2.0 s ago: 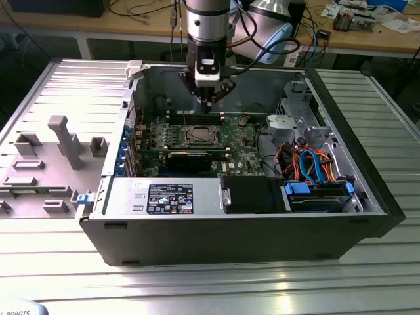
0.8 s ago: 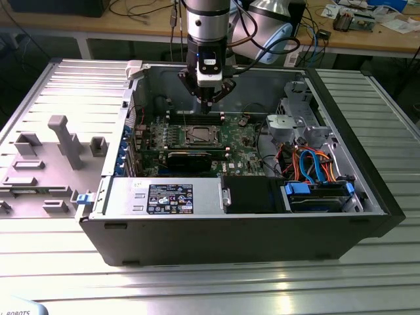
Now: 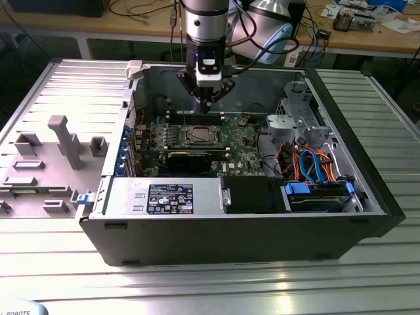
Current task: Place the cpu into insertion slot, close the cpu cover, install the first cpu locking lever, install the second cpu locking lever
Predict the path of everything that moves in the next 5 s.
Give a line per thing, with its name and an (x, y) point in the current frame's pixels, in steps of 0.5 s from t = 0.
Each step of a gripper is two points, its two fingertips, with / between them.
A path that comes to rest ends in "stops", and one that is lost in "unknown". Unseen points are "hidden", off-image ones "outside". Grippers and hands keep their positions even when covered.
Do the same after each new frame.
gripper: (205, 112)/(205, 112) (203, 112)/(203, 112) (202, 112)/(202, 112) (199, 112)/(199, 112) (195, 113)/(195, 112) (195, 113)/(194, 113) (189, 113)/(189, 113) (186, 113)/(185, 113) stops

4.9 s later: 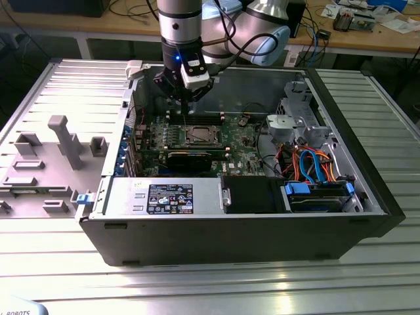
gripper: (186, 113)/(185, 113) (186, 113)/(185, 113) (186, 113)/(185, 113) (183, 112)/(183, 112) (180, 112)/(179, 112) (178, 112)/(178, 112) (178, 112)/(177, 112) (178, 110)/(177, 110) (177, 109)/(177, 109) stops

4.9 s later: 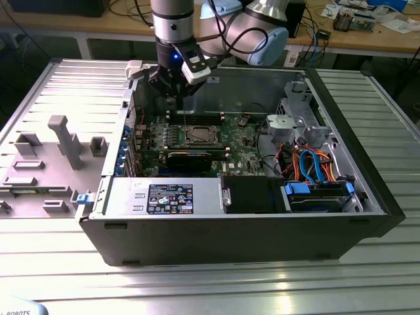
metal CPU locking lever: (184, 114) (185, 114) (185, 114) (186, 115) (193, 117) (196, 118) stops
gripper: (180, 108)/(180, 108) (180, 108)/(180, 108) (180, 108)/(180, 108) (181, 108)/(180, 108) (185, 108)/(185, 108) (190, 109)/(189, 109) (190, 109)/(190, 109) stops

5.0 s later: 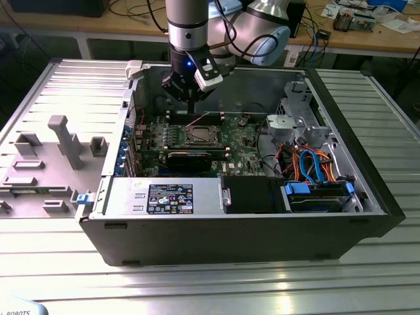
gripper: (191, 112)/(191, 112) (193, 113)/(192, 113) (195, 113)/(195, 113) (197, 114)/(197, 114) (202, 116)/(202, 116) (206, 120)/(206, 120) stops

